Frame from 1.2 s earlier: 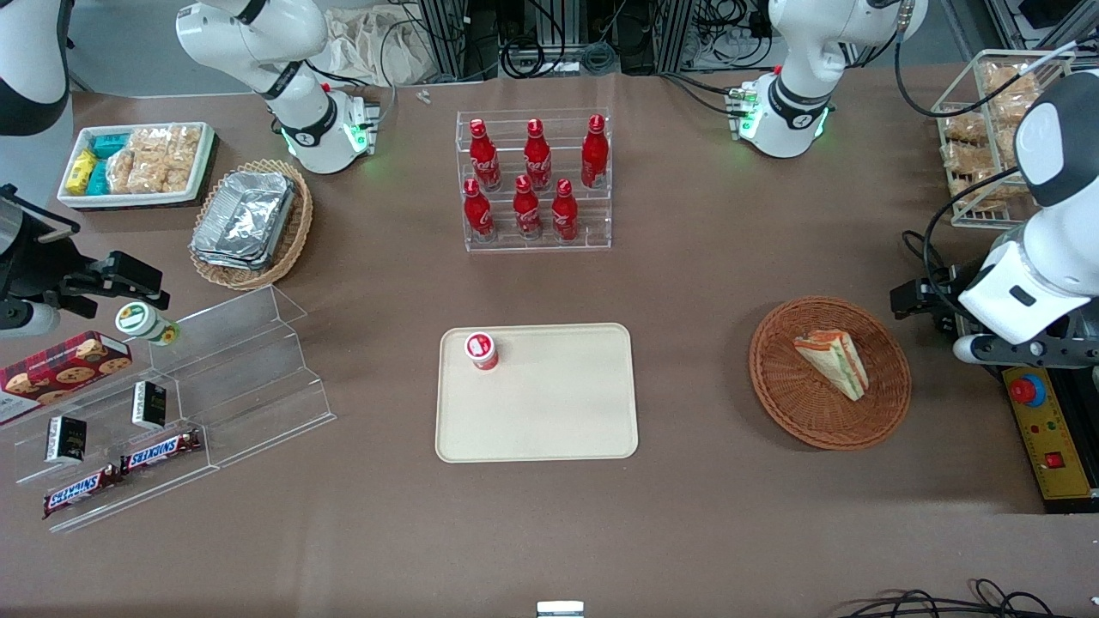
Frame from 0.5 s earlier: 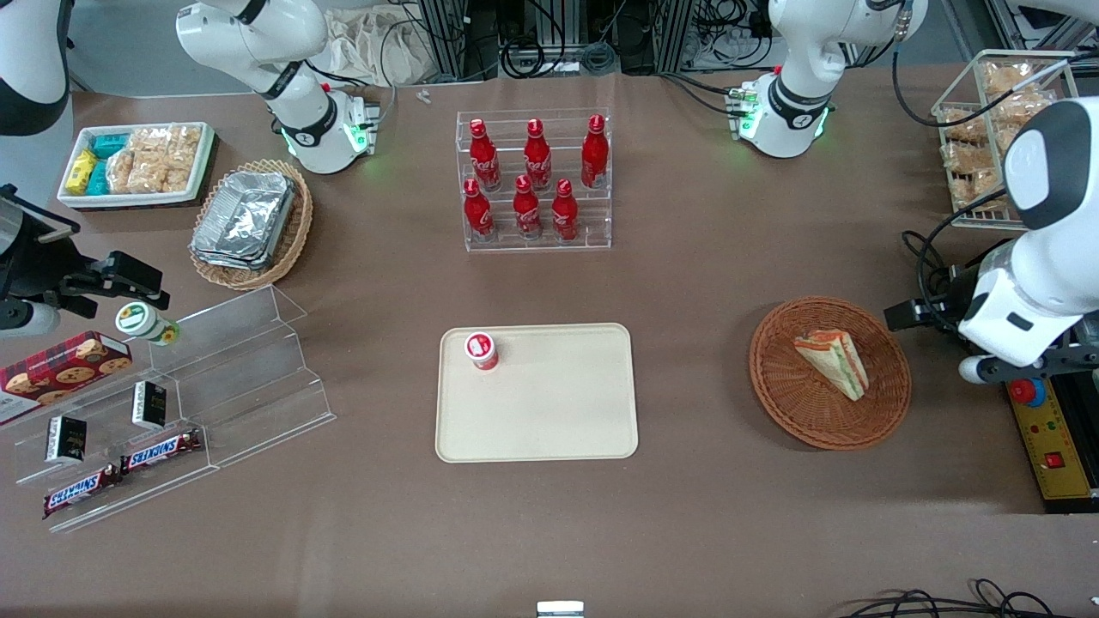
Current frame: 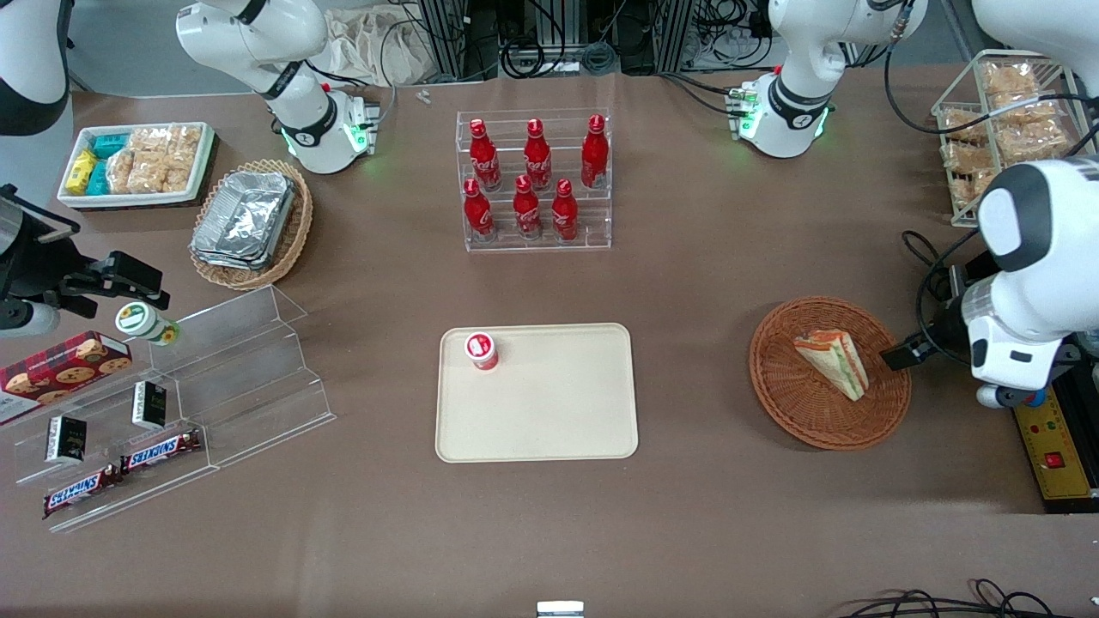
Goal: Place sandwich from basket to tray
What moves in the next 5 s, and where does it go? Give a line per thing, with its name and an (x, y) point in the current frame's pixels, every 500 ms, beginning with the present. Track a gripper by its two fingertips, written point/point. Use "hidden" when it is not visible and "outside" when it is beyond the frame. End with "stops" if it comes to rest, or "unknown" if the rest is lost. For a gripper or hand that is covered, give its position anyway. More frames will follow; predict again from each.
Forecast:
triangular wrapped sandwich: (835, 362) (835, 362) (835, 362) (836, 363) (843, 365) (851, 367) (857, 366) (822, 350) (728, 348) hidden hidden
gripper: (887, 362)/(930, 332) (861, 368)/(894, 334) (846, 367)/(875, 334) (832, 374)/(859, 341) (828, 375)/(852, 344) (840, 376)/(848, 365) (865, 371)/(870, 365) (837, 353)/(844, 347) (684, 352)/(693, 349) (614, 368)/(622, 367) (602, 360)/(610, 360)

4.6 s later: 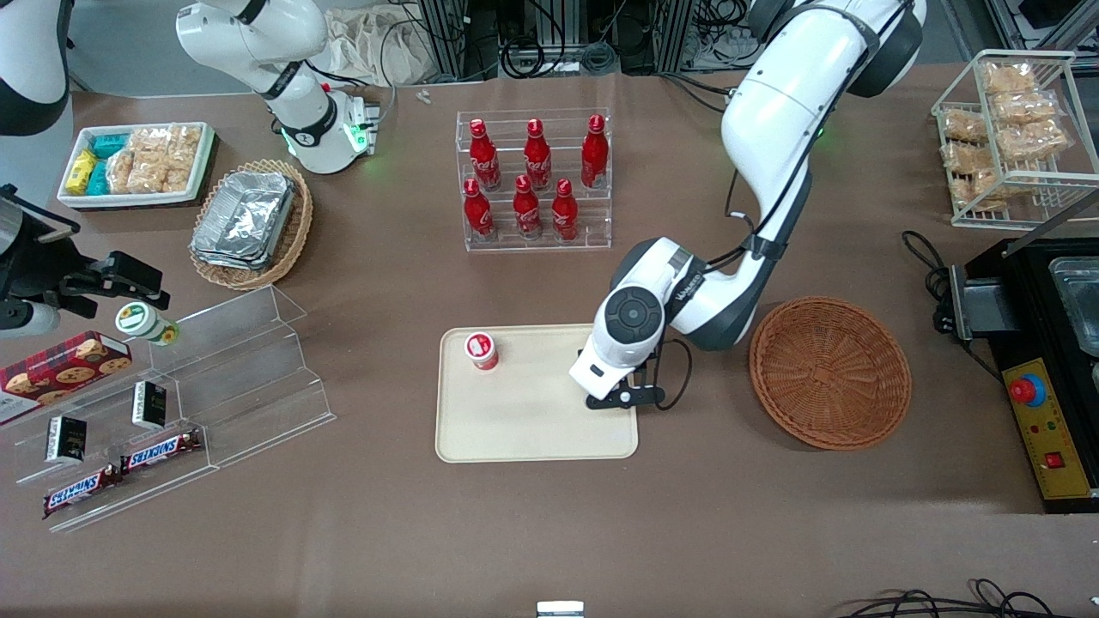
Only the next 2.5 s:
gripper: (608, 365)/(616, 365) (602, 360)/(610, 359) (591, 363)/(627, 360) (620, 367)/(670, 358) (703, 358)/(758, 343) (809, 323)/(867, 306)

